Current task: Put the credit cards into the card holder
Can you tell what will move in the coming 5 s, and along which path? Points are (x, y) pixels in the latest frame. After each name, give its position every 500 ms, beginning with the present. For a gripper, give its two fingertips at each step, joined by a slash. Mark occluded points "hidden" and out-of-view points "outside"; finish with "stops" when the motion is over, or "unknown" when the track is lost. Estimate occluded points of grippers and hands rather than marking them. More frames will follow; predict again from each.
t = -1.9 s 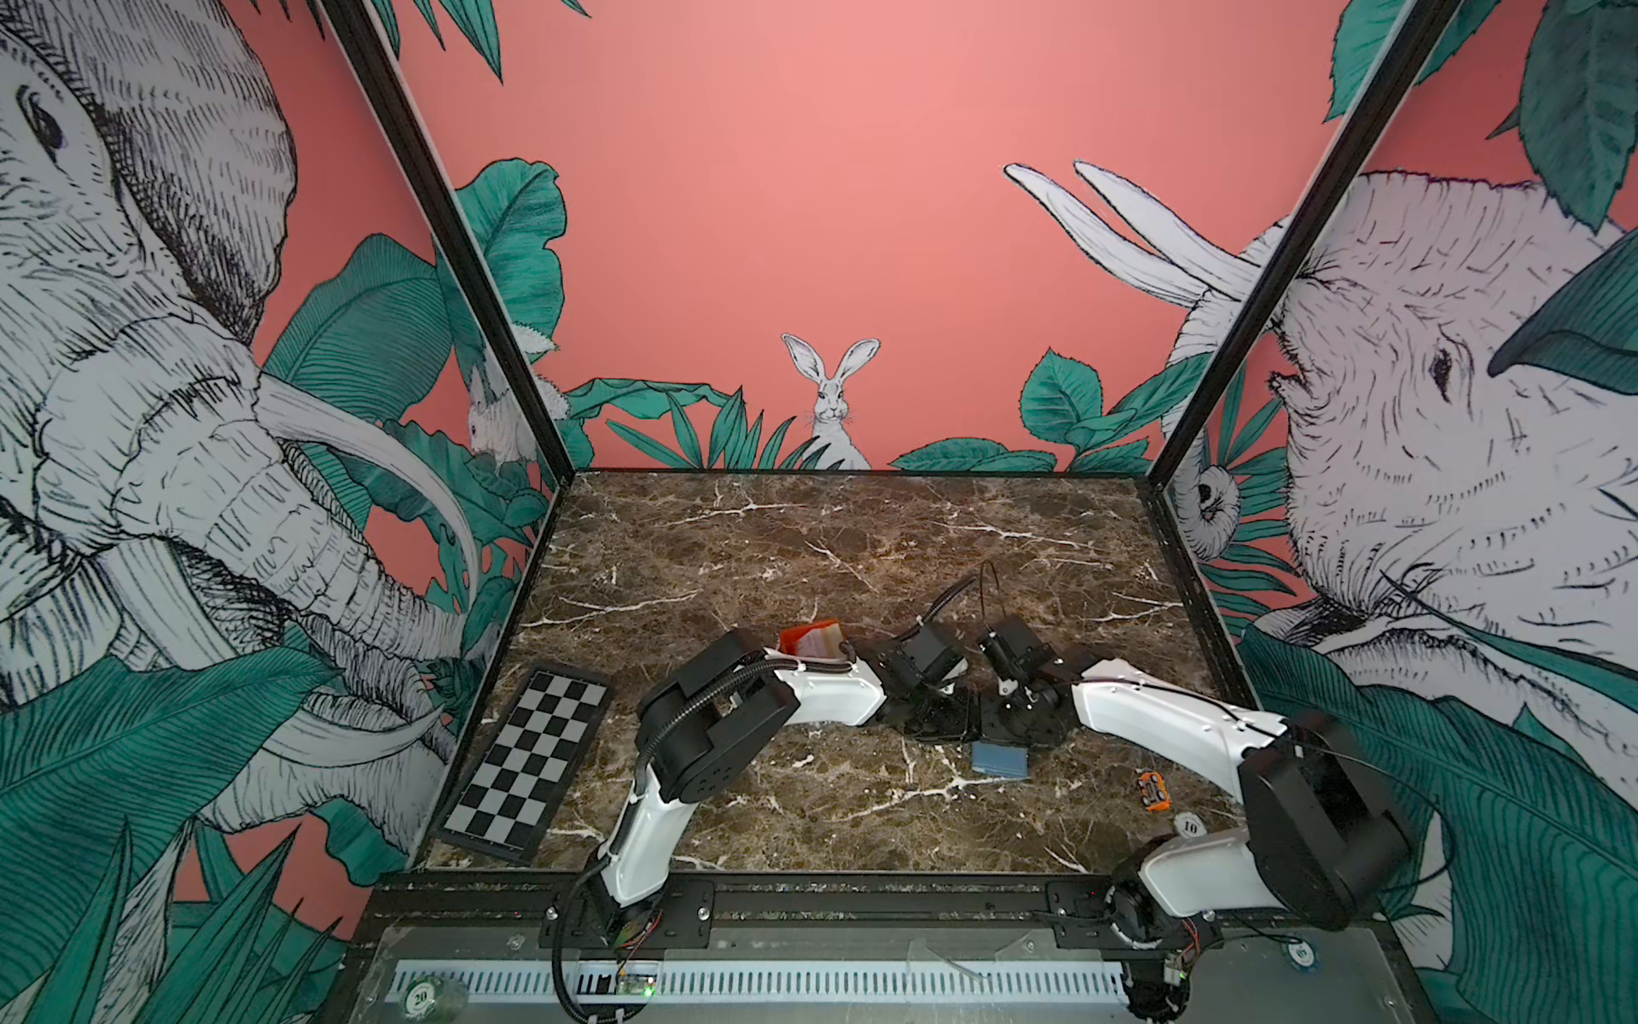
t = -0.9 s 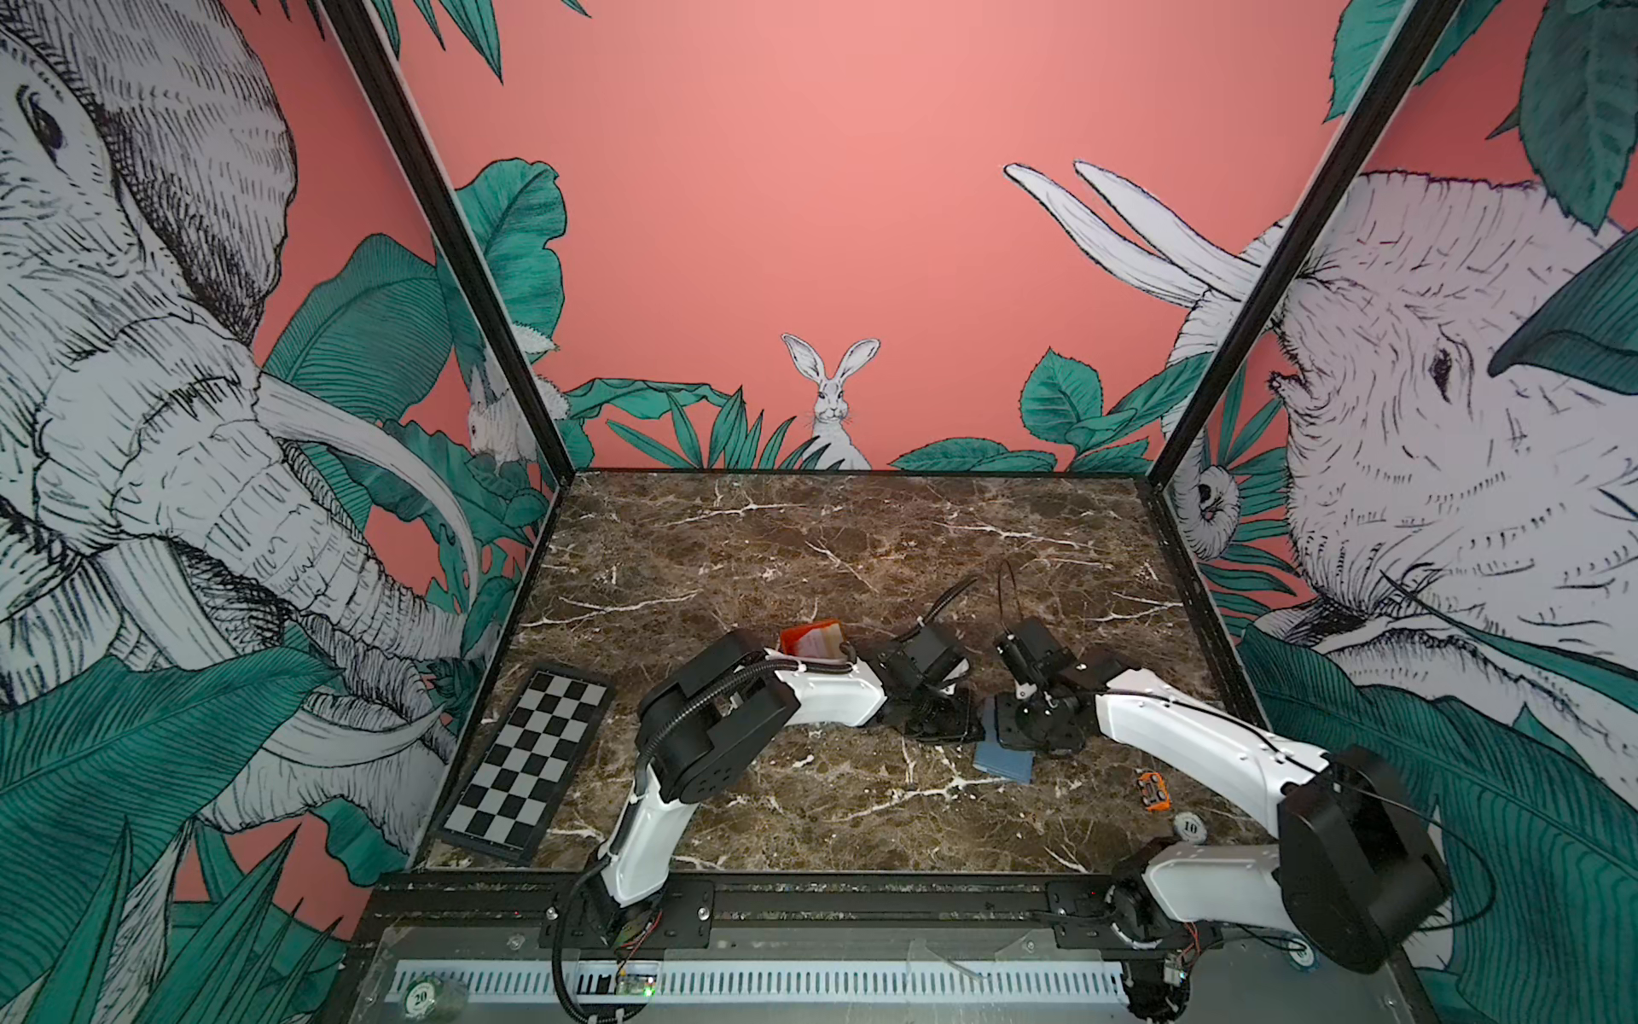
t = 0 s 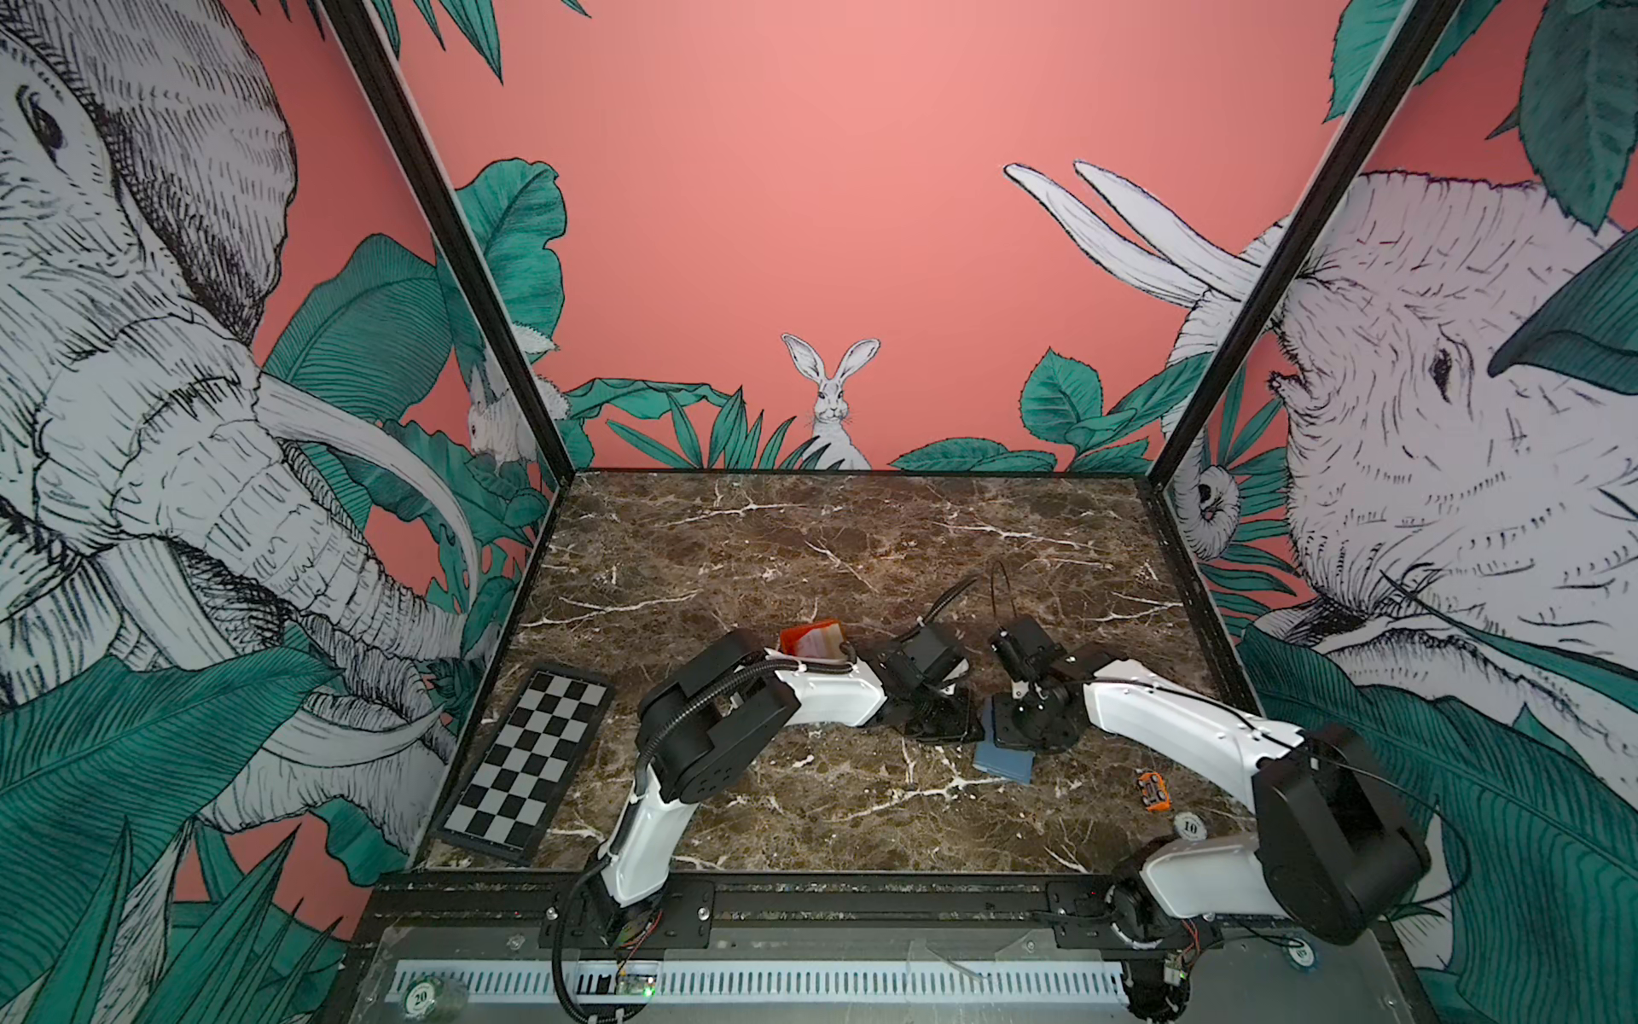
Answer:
left gripper: (983, 735)/(983, 724) (983, 735)/(983, 724) (983, 735)/(983, 724) (981, 722)/(981, 710) (927, 676)/(931, 651) (822, 655)/(825, 626) (735, 649)/(736, 616) (706, 652)/(704, 617) (699, 656)/(697, 625) stops
right gripper: (993, 742)/(996, 719) (993, 742)/(996, 719) (999, 740)/(1000, 715) (1011, 730)/(1009, 700) (1032, 717)/(1027, 684) (1045, 720)/(1039, 685) (1049, 723)/(1042, 689) (1046, 713)/(1040, 681) (1049, 691)/(1044, 660) (1052, 668)/(1047, 640) (1051, 664)/(1047, 636)

